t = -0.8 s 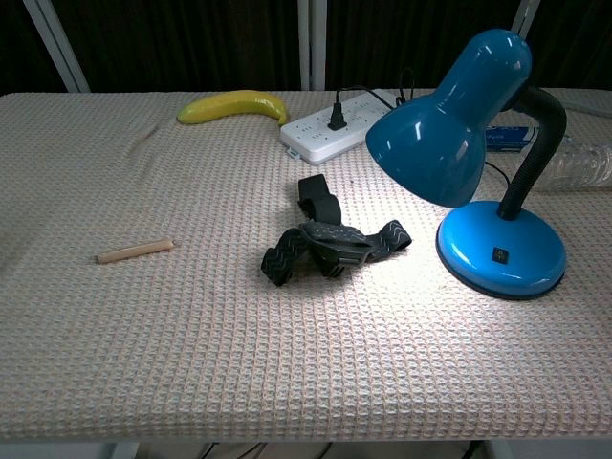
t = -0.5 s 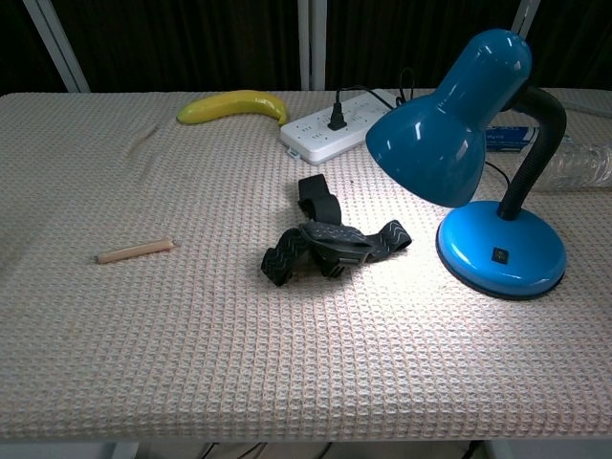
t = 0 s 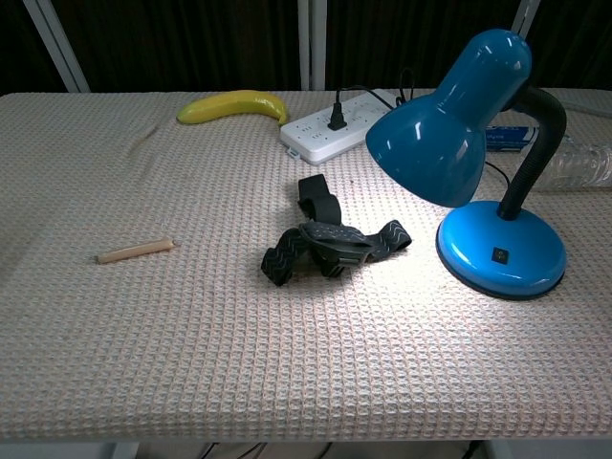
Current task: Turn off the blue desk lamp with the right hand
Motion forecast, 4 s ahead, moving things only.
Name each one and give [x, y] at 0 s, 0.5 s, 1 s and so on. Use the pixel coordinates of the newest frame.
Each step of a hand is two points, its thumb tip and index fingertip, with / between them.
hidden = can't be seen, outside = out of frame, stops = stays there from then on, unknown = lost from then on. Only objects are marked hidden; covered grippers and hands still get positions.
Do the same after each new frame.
right robot hand: outside outside [610, 272]/[534, 237] [598, 274]/[519, 240] [583, 282]/[504, 246] [576, 290]/[496, 251] [584, 272]/[516, 233] [610, 201]/[593, 158] outside

